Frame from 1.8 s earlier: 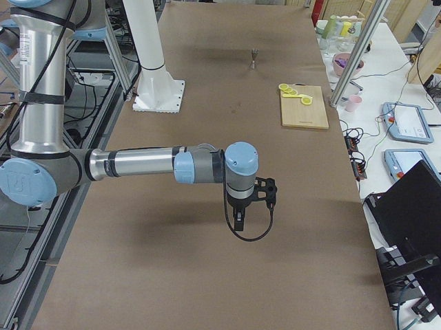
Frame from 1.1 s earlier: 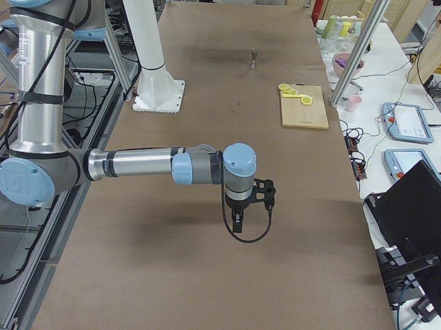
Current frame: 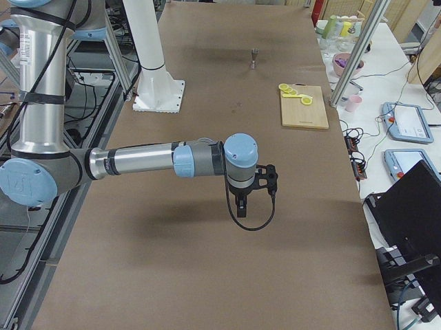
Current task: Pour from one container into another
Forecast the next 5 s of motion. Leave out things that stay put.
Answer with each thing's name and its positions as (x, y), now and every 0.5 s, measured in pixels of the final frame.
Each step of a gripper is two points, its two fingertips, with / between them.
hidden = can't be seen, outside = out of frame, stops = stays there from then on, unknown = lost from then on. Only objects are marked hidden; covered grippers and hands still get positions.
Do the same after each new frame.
robot's left gripper: outside outside outside outside outside outside outside outside/(253, 5) (251, 9)/(253, 15) (247, 17)/(249, 23) (245, 23)/(247, 29)
robot's right gripper: (240, 188)/(242, 212) (240, 180)/(244, 203) (239, 171)/(247, 191) (243, 169)/(254, 188) (247, 167)/(260, 185) (248, 151)/(263, 166) (246, 150)/(262, 163) (240, 152)/(258, 163) (233, 156)/(251, 166) (226, 166)/(244, 175) (224, 172)/(243, 181)

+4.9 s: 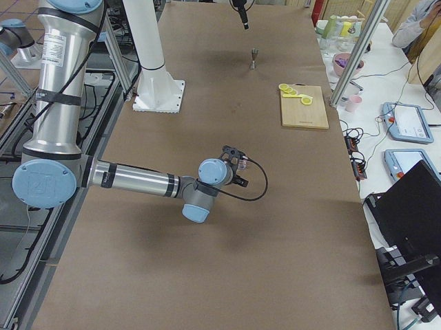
robot's left gripper: (245, 22)/(247, 29) (243, 25)/(245, 30) (238, 31)/(239, 37) (241, 32)/(243, 39) (242, 41)/(243, 47) (241, 48)/(241, 55) (241, 54)/(242, 61) (243, 55)/(244, 63) (248, 54)/(249, 61) (250, 53)/(252, 61) (252, 54)/(254, 61)
robot's right gripper: (223, 172)/(242, 181) (230, 170)/(249, 178) (233, 162)/(250, 170) (232, 158)/(248, 166) (233, 157)/(249, 166) (231, 154)/(247, 164) (231, 155)/(247, 165) (230, 154)/(246, 163) (227, 154)/(243, 163) (228, 158)/(245, 166) (233, 160)/(250, 167)

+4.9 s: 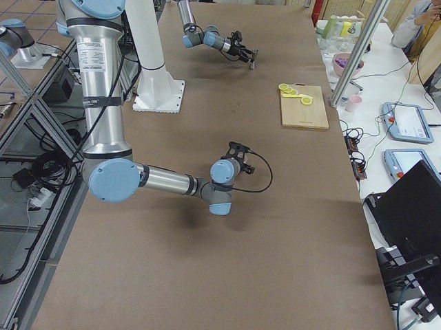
robot's right gripper: (232, 160)/(249, 166) (235, 160)/(252, 166) (238, 159)/(255, 165) (239, 158)/(255, 165) (239, 157)/(255, 164) (238, 156)/(254, 163) (237, 156)/(252, 163) (238, 157)/(250, 163) (238, 158)/(249, 162) (239, 157)/(248, 161) (240, 151)/(249, 154)

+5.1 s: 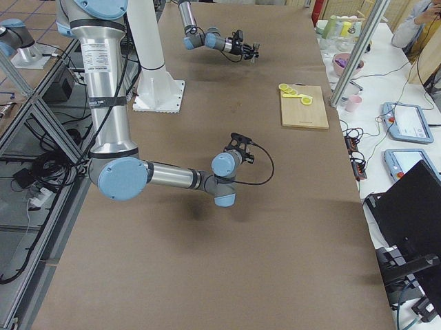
steel double-cone jigger: (255, 52) (255, 52) (256, 52) (256, 51) (257, 51) (259, 52) (264, 58) (261, 63) (259, 66) hidden hidden
robot's left gripper: (259, 54)/(259, 56) (259, 52)/(259, 55) (259, 54)/(258, 57) (260, 54)/(259, 56) (260, 55)/(259, 57) (263, 52)/(262, 54) (269, 63)/(267, 65) (267, 73)/(264, 75) (260, 79)/(257, 80) (256, 84)/(253, 85) (251, 87)/(247, 88)
robot's right gripper: (240, 150)/(249, 154) (244, 144)/(254, 148) (252, 135)/(261, 138) (257, 129)/(267, 133) (258, 116)/(268, 119) (257, 102)/(267, 104) (256, 94)/(265, 97) (253, 96)/(262, 97) (252, 96)/(261, 98) stops

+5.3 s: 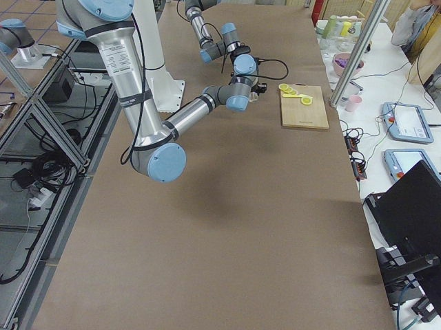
small clear glass cup: (253, 95) (250, 90) (248, 86) (248, 83) (248, 81) (249, 79) stops
robot's right gripper: (248, 94)/(258, 94) (245, 89)/(254, 88) (243, 85)/(252, 84) (243, 83)/(252, 82) (244, 81)/(253, 80) stops

